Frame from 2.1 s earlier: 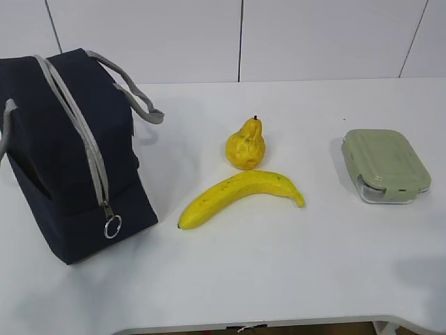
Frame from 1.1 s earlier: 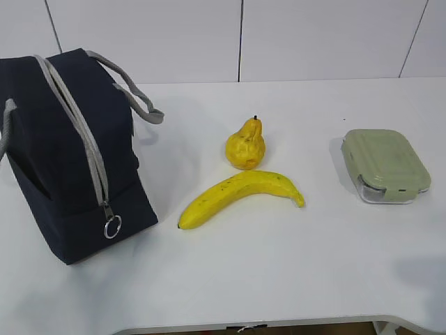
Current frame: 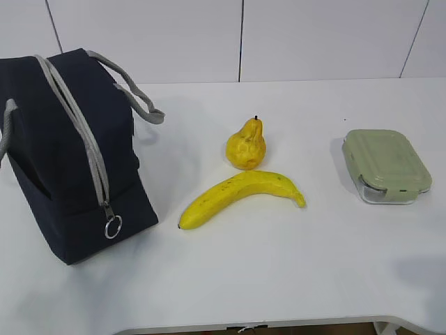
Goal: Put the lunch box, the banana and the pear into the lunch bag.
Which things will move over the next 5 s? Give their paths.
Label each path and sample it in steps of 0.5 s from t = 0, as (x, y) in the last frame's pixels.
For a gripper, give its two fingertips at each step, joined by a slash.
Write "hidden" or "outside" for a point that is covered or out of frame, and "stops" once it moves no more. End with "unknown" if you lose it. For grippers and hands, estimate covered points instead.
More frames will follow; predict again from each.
robot's right gripper: outside outside outside outside (438, 74)/outside outside (443, 109)/outside (422, 137)/(432, 157) (416, 141)/(424, 162) (415, 141)/(423, 162) (391, 143)/(401, 165)

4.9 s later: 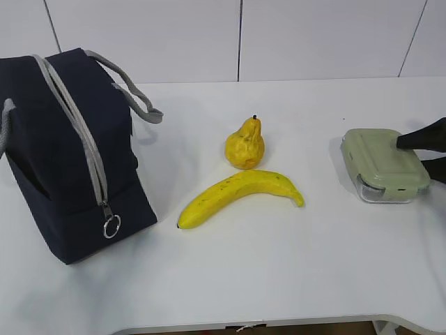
green-lidded lunch box: (385, 166) (377, 165) (375, 165) (375, 165) (375, 165) (376, 165) (380, 162) (386, 141) (390, 125) (392, 117) (387, 115)
robot's left gripper: outside outside outside outside outside outside outside outside outside outside outside/(9, 92)
robot's right gripper: (399, 143)/(409, 165) (387, 145)/(397, 165) (389, 149)/(396, 164) (389, 151)/(396, 165) (389, 151)/(396, 165) (390, 150)/(397, 164) (395, 143)/(403, 158) (400, 123)/(408, 138) (406, 106)/(414, 121) (408, 99)/(415, 115) (406, 96)/(414, 112)

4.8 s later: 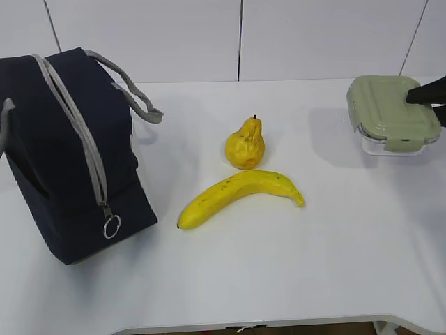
green-lidded lunch box: (393, 115) (380, 115) (370, 113) (362, 110) (295, 83) (226, 56) (184, 46) (162, 52) (140, 58) (127, 37) (118, 47)
navy zippered lunch bag: (75, 152) (75, 152) (75, 152) (79, 150) (94, 152) (108, 154) (115, 155) stops
robot's left gripper: outside (9, 128)/(31, 91) (25, 130)/(43, 97) (35, 112)/(36, 110) (68, 114)/(69, 112) (90, 111)/(91, 110) stops
robot's right gripper: (409, 96)/(417, 112) (390, 97)/(398, 112) (386, 94)/(393, 110) (378, 91)/(384, 107) (329, 58)/(336, 74) (248, 7)/(257, 23) (181, 23)/(196, 37) (161, 30)/(180, 38) (152, 39)/(170, 45) outside/(159, 6) (131, 5)/(151, 6)

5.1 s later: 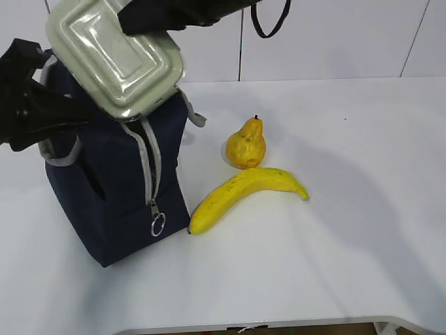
green-lidded lunch box: (116, 53) (130, 69) (131, 123) (134, 137) (137, 150) (134, 157) (130, 161) stops
robot's left gripper: (92, 113)/(93, 111) (91, 113)/(93, 111) (92, 113)/(93, 111) (92, 113)/(93, 112) (92, 114)/(93, 112) (92, 114)/(93, 112) (90, 120)/(91, 119) stops
robot's right gripper: (125, 19)/(145, 17) (132, 44)/(149, 30) (115, 111)/(125, 89) (120, 145)/(129, 124) (121, 151)/(130, 129) (119, 156)/(130, 128) (122, 125)/(135, 95) (216, 131)/(221, 99) (245, 121)/(250, 90) (275, 125)/(280, 102) (281, 167)/(270, 139)

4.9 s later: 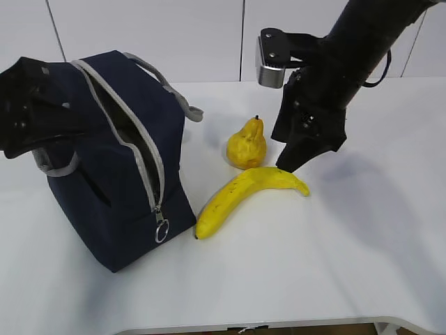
yellow banana: (245, 192) (245, 192) (245, 192) (245, 192) (245, 192) (245, 192) (245, 192) (247, 195) (260, 191) (275, 181) (276, 138)
robot's right gripper: (280, 164)/(273, 138) (274, 170)/(257, 142) (257, 176)/(239, 149) (245, 186)/(227, 159) (238, 191)/(221, 165) (239, 201)/(221, 175) (239, 205)/(222, 179) (236, 204)/(223, 184) (235, 202)/(225, 187) (261, 187)/(249, 173) (274, 144)/(263, 127)

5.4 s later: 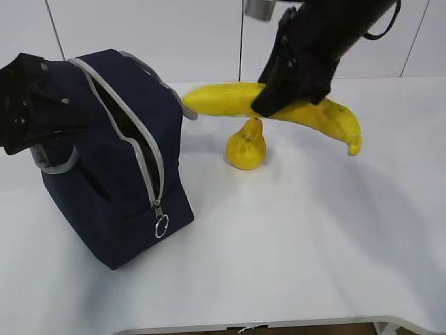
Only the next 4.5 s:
yellow banana: (277, 108) (181, 36) (137, 21) (122, 45) (114, 77) (119, 108) (131, 129) (135, 143) (137, 152) hidden
robot's right gripper: (259, 111)/(258, 93) outside (102, 15)/(120, 28) (104, 29)/(124, 36) (104, 71)/(124, 72) (108, 104)/(125, 100) (120, 124)/(134, 117) (109, 132)/(123, 123) (107, 146)/(122, 134) (102, 142)/(118, 123)

